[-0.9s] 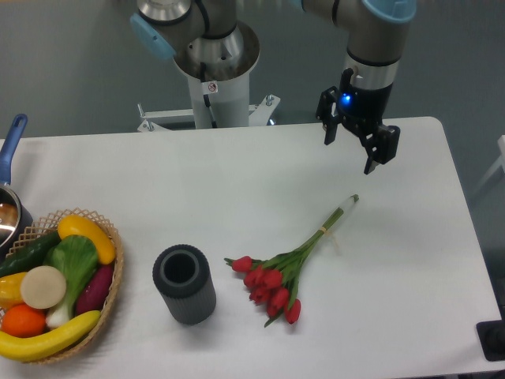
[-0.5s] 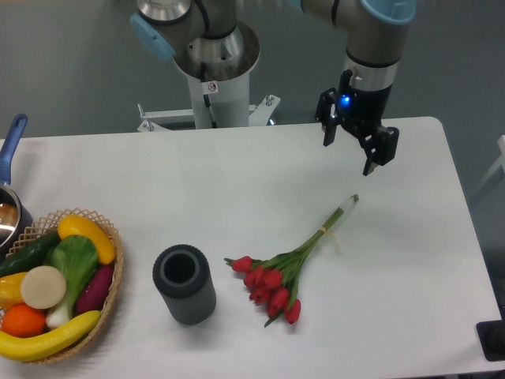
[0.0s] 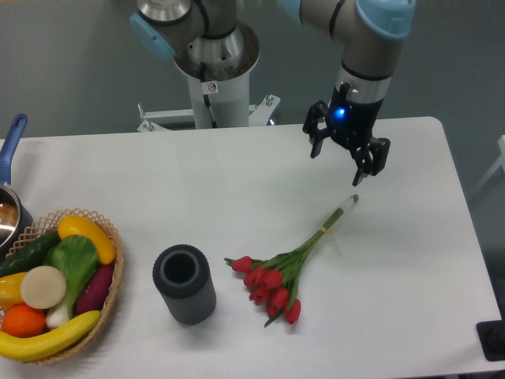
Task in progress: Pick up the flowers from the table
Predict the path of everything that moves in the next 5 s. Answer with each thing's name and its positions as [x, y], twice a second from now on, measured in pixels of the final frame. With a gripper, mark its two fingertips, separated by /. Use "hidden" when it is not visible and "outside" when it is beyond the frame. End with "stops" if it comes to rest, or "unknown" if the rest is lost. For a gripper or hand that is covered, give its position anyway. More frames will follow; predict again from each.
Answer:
bouquet of red tulips: [290, 262] [290, 262] [290, 262] [290, 262] [290, 262] [290, 262] [290, 263] [290, 263] [291, 252] [292, 235] [293, 219]
gripper: [355, 180]/[316, 156] [333, 206]/[297, 179] [314, 252]/[279, 225] [314, 264]/[280, 237] [319, 264]/[286, 238] [316, 266]/[284, 241] [315, 269]/[286, 248] [306, 265]/[290, 253] [301, 259]/[292, 253] [306, 254]/[297, 247] [301, 238]/[289, 231]

